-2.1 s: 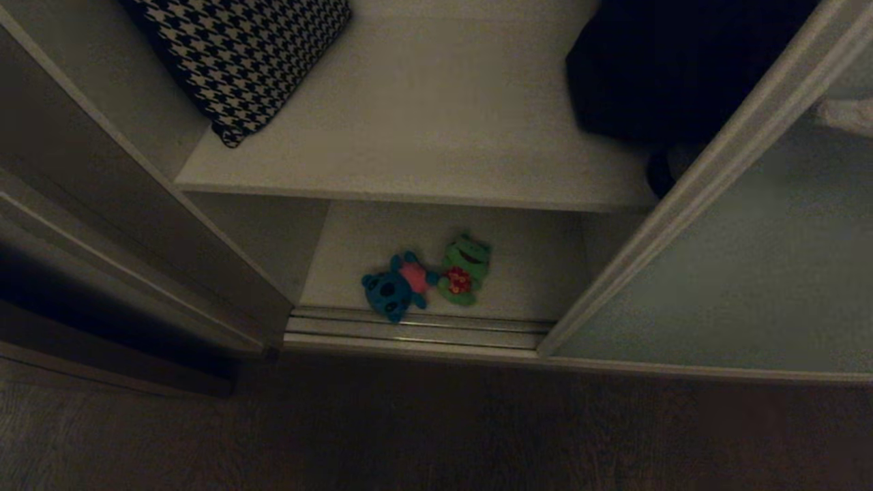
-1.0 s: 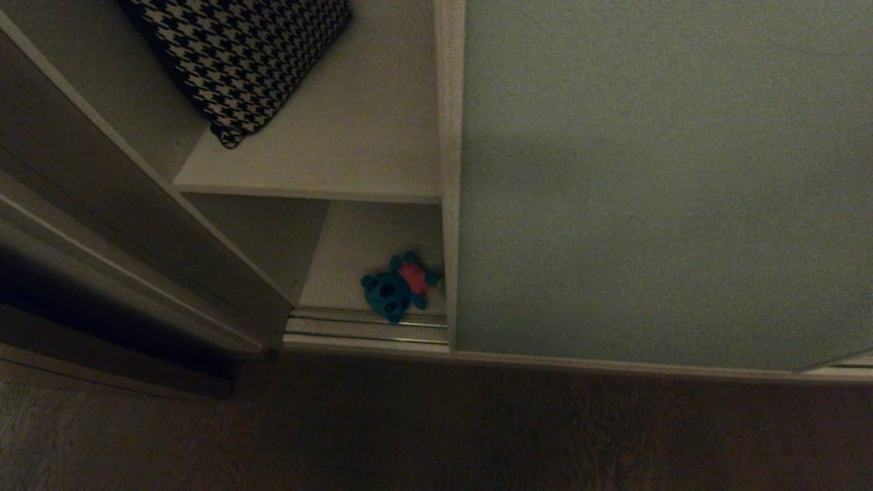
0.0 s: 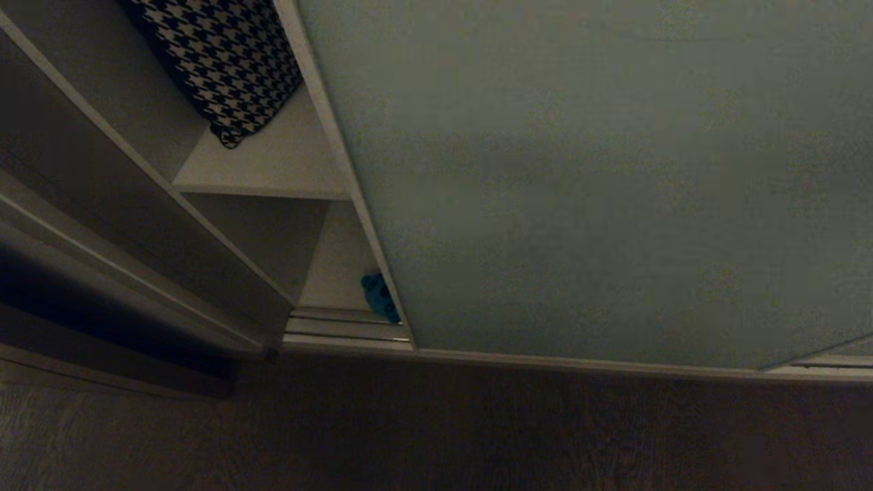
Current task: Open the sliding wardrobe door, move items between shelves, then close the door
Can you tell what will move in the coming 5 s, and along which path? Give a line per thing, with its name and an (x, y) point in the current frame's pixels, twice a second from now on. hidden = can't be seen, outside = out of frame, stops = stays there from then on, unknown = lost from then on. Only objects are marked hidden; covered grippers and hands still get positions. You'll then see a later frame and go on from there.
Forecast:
frosted glass sliding door: (608, 175) (599, 173) (597, 173) (597, 173) (597, 173) (597, 173) (597, 173) (591, 173) (556, 167) (513, 160) (486, 157)

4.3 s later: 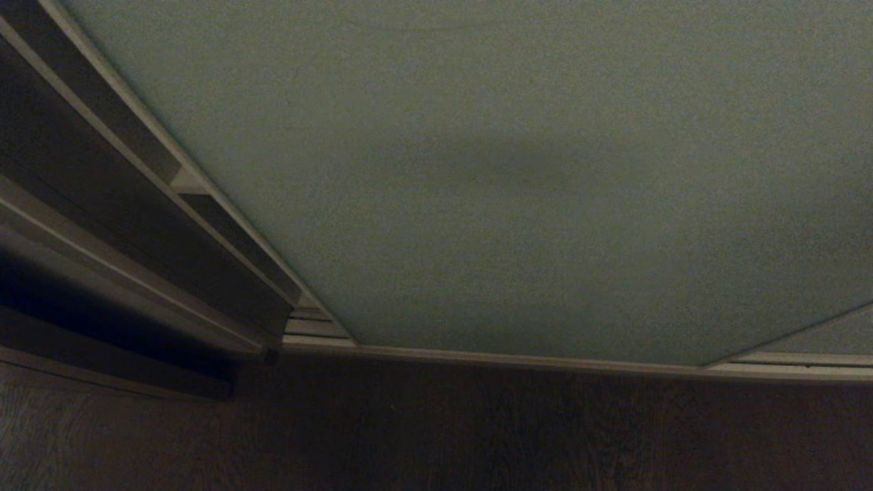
frosted glass sliding door: (522, 161) (495, 158) (468, 155) (448, 152) stops

